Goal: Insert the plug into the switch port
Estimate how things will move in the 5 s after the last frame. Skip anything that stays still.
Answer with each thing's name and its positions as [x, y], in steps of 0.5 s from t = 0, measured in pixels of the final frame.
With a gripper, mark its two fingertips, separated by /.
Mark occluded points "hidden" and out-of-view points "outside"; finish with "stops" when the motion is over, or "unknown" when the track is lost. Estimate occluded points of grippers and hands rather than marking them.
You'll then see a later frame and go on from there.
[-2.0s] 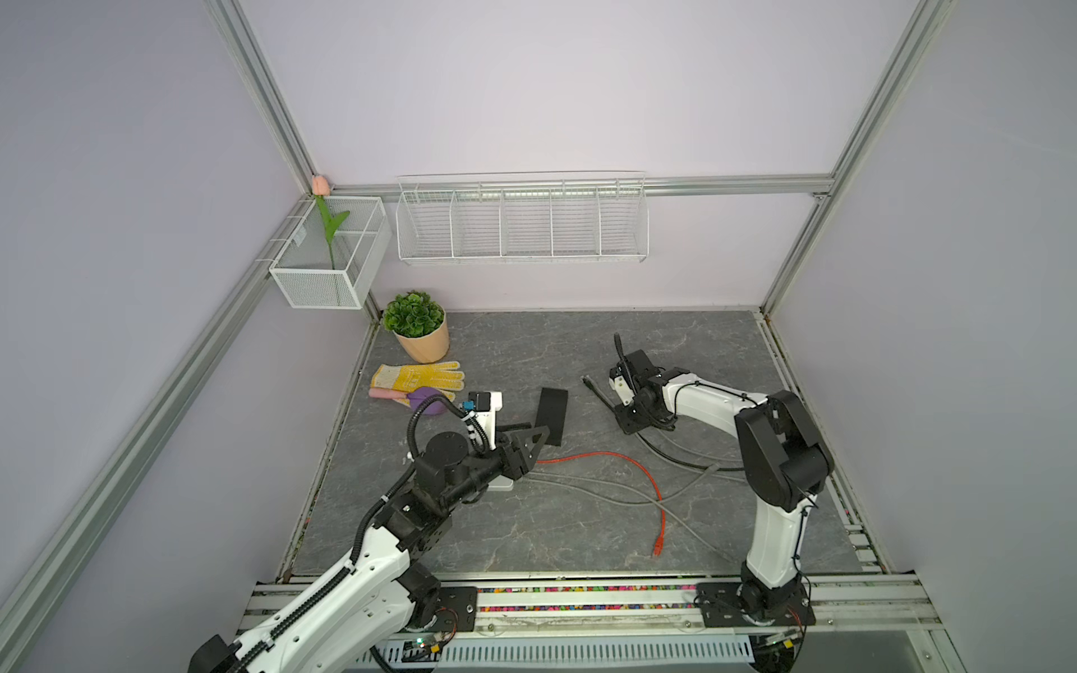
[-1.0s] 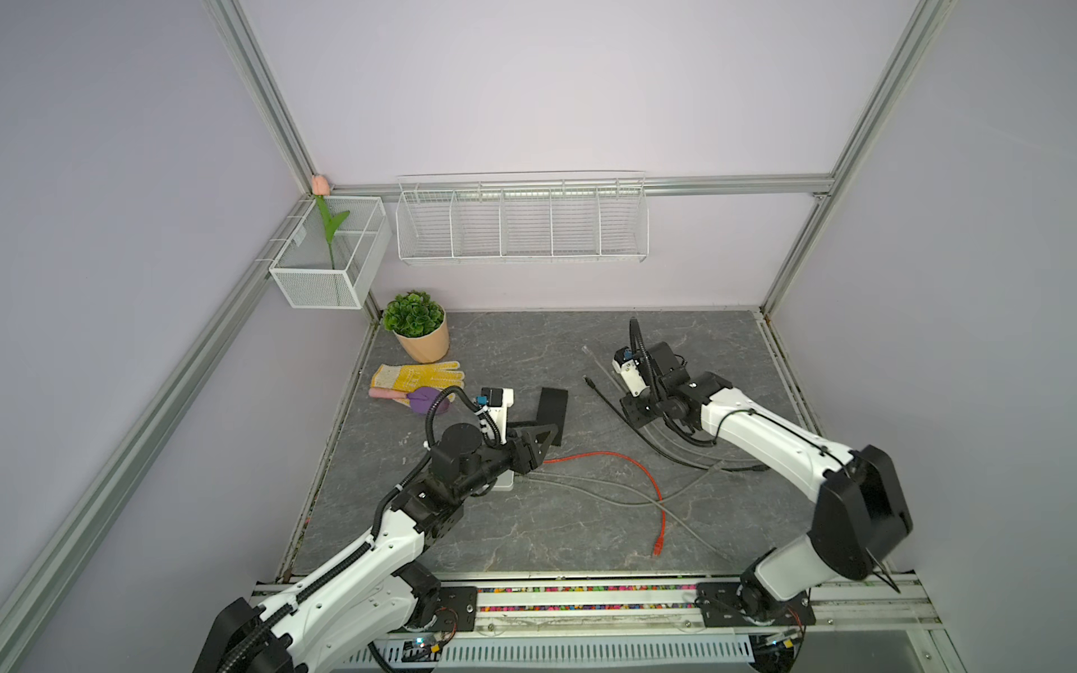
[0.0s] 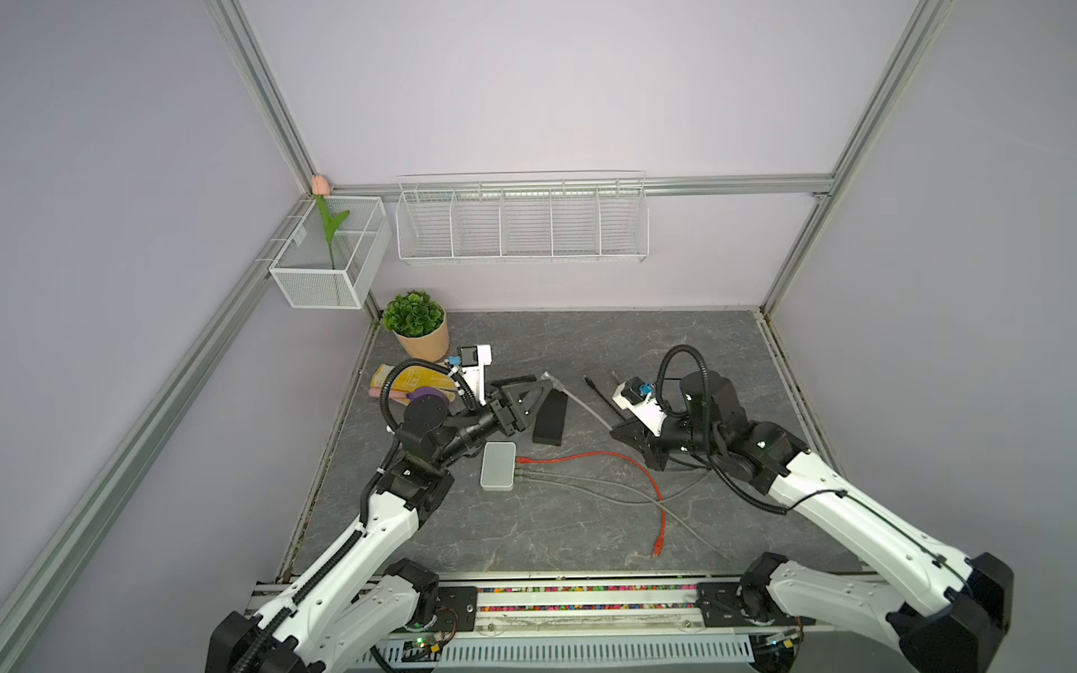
grey ethernet cable: [636, 458] [632, 465] [631, 468] [633, 472] [633, 471] [633, 471] [633, 471] [631, 475] [635, 482] stops
robot's left gripper: [533, 378]/[549, 383] [537, 380]/[546, 383] [540, 383]/[542, 384] [546, 389]/[547, 389] [539, 389]/[540, 389] [535, 393]/[537, 393] [535, 393]/[537, 393] [522, 396]/[542, 397] [508, 393]/[527, 407] [533, 398]/[547, 411] [543, 400]/[552, 410]
robot's right gripper: [612, 434]/[612, 432] [605, 442]/[605, 440] [603, 444]/[604, 441] [587, 432]/[592, 418] [567, 426]/[571, 415] [562, 419]/[567, 408] [557, 421]/[561, 412] [559, 426]/[560, 423] [572, 442]/[573, 439] stops

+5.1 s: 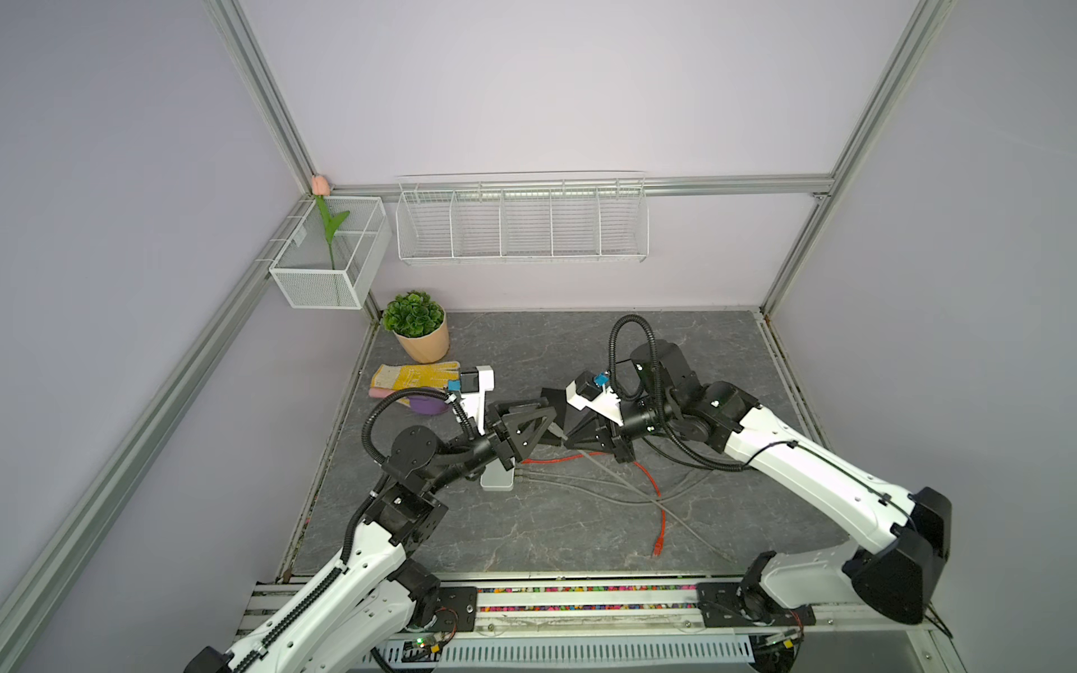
grey ethernet cable: [634, 486] [633, 486] [632, 487] [626, 491] [626, 488] [627, 485] [628, 482] [630, 479] [633, 477] [649, 468] [654, 470]
robot's left gripper: [545, 401]/[553, 410] [552, 405]/[554, 407] [553, 405]/[554, 407] [548, 403]/[550, 404] [545, 400]/[547, 401] [544, 401]/[546, 401] [543, 399]/[544, 400] [540, 398]/[542, 398] [502, 399]/[523, 399] [503, 415]/[526, 410] [514, 422]/[536, 417]
robot's right gripper: [566, 445]/[566, 443] [564, 445]/[564, 442] [563, 445]/[563, 436] [559, 438]/[562, 425] [556, 439]/[560, 426] [551, 441]/[554, 430] [549, 433]/[552, 424] [550, 428]/[551, 425] [565, 420]/[566, 418] [586, 426]/[587, 425] [596, 441]/[597, 438]

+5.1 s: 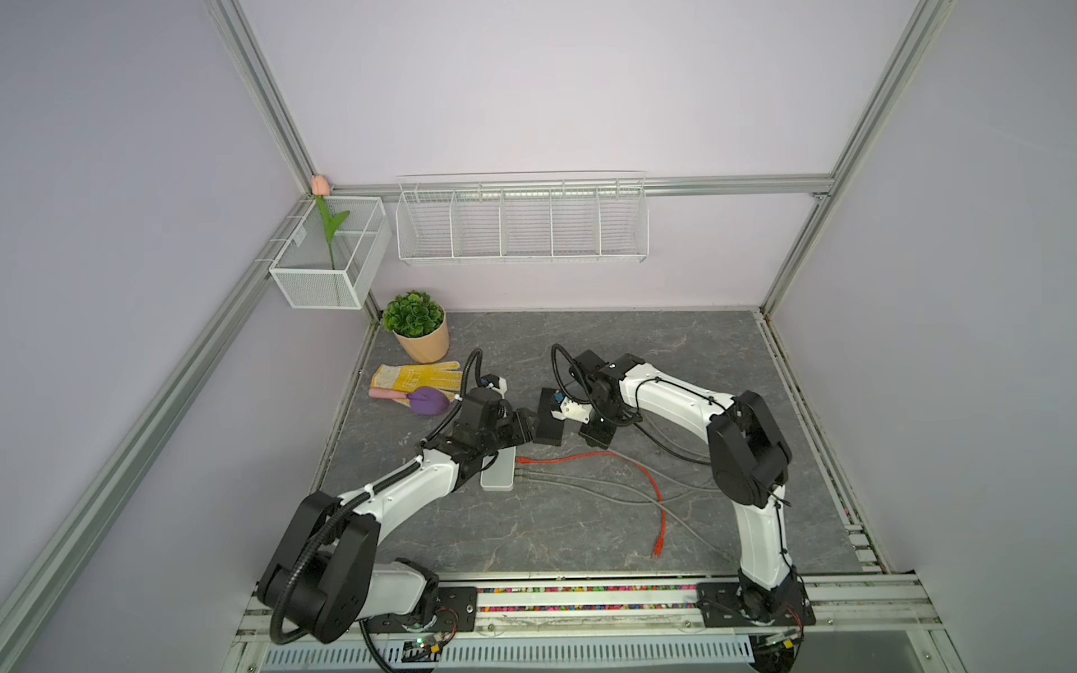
robot's left gripper: [516, 423]/[538, 418] [527, 432]/[544, 426] [532, 430]/[548, 425] [534, 429]/[548, 425] [534, 428]/[547, 424] [534, 428]/[547, 424] [534, 428]/[546, 424] [535, 428]/[546, 425] [536, 428]/[547, 425] [537, 427]/[549, 424] [545, 423]/[557, 421]

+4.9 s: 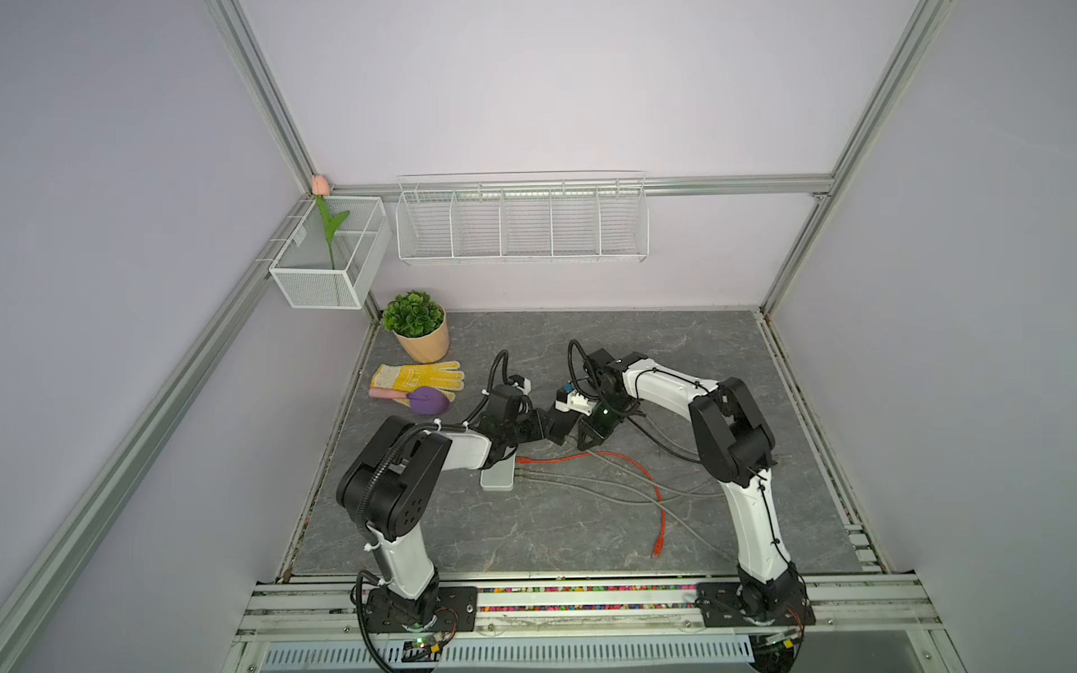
grey ethernet cable: [648, 485] [648, 485] [648, 485] [650, 486] [650, 486] [650, 486] [650, 483] [660, 454] stops
robot's left gripper: [544, 424]/[555, 422] [547, 423]/[558, 422] [549, 423]/[560, 422] [549, 424]/[559, 423] [548, 425]/[558, 424] [548, 425]/[558, 424] [541, 430]/[549, 430] [540, 453]/[548, 453] [534, 448]/[542, 446] [540, 436]/[549, 434] [541, 435]/[551, 433]
robot's right gripper: [580, 449]/[581, 448] [582, 449]/[582, 449] [582, 449]/[582, 448] [581, 448]/[582, 448] [581, 447]/[582, 447] [581, 447]/[582, 446] [578, 443]/[581, 442] [559, 420]/[563, 413] [581, 430]/[587, 417] [586, 444]/[591, 431] [586, 449]/[590, 438]

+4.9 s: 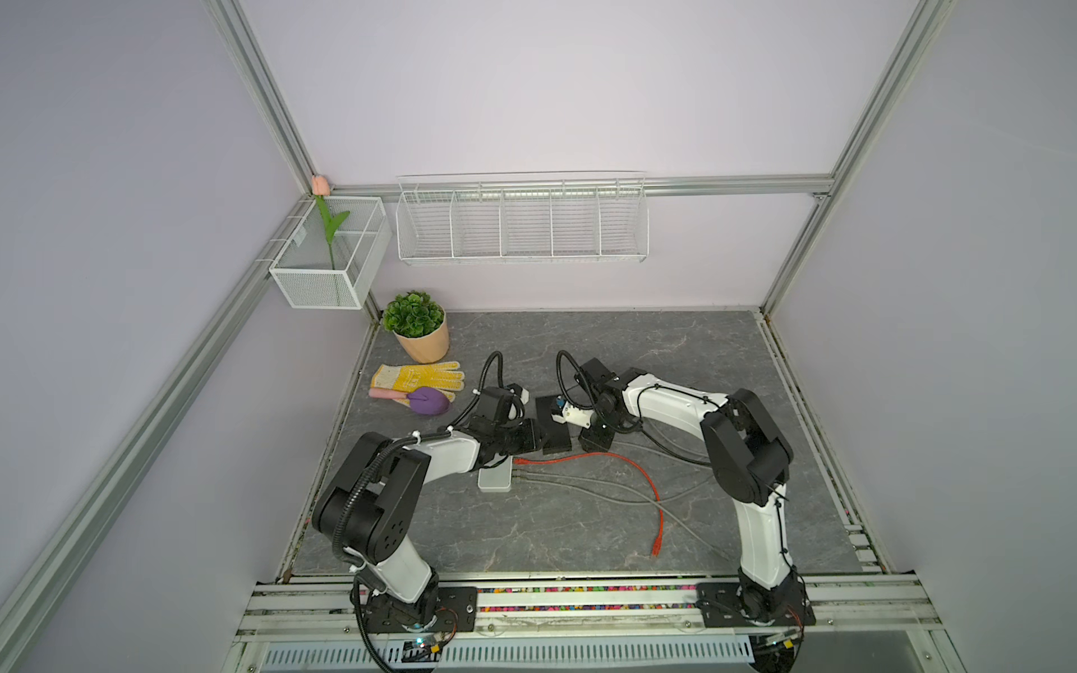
black ethernet cable: [668, 449] [668, 449] [668, 449] [668, 449] [668, 449] [668, 449] [668, 449] [668, 449] [668, 449] [667, 448] [655, 409]
robot's left gripper: [540, 437]/[550, 435] [542, 433]/[551, 431] [542, 433]/[552, 431] [546, 430]/[555, 429] [544, 431]/[554, 430] [528, 439]/[538, 437] [517, 441]/[529, 439] [504, 423]/[518, 422] [497, 436]/[512, 435] stops
robot's right gripper: [586, 450]/[591, 438] [584, 446]/[585, 442] [582, 448]/[583, 445] [582, 449]/[583, 446] [581, 449]/[582, 446] [569, 450]/[570, 447] [566, 449]/[570, 439] [596, 385]/[605, 376] [612, 405]/[620, 396] [618, 411]/[620, 410] [616, 362]/[618, 361]

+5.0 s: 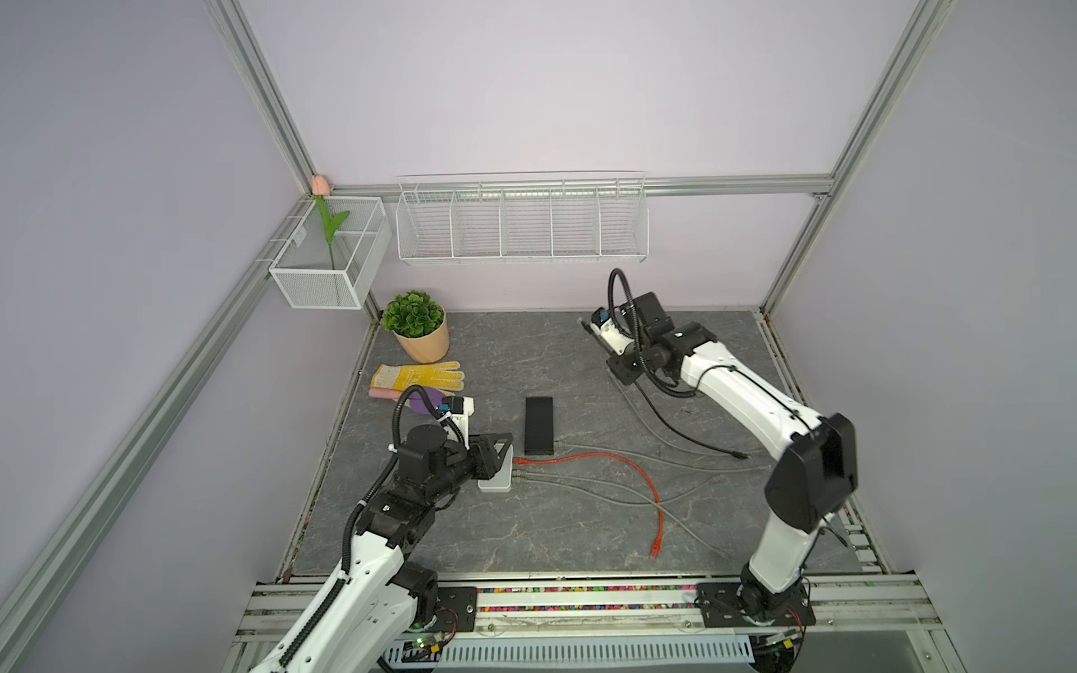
black ethernet cable: [655, 409] [641, 372] [623, 421] [618, 443] [616, 453] [612, 454] [604, 451] [601, 449] [597, 448] stops
robot's left gripper: [496, 437]/[510, 436] [513, 426]/[528, 430] [524, 400]/[539, 411] [533, 393]/[547, 403] [537, 396]/[542, 399] [536, 397]/[537, 397] [524, 398]/[525, 398] [516, 400]/[516, 400] stops
robot's right gripper: [616, 362]/[618, 361] [626, 365]/[627, 364] [603, 407]/[604, 405] [585, 433]/[585, 432] [583, 437]/[583, 436] [580, 443]/[581, 436] [570, 426]/[574, 411] [545, 423]/[549, 410] [536, 417]/[540, 406] [536, 419]/[538, 412] [533, 418]/[534, 413]

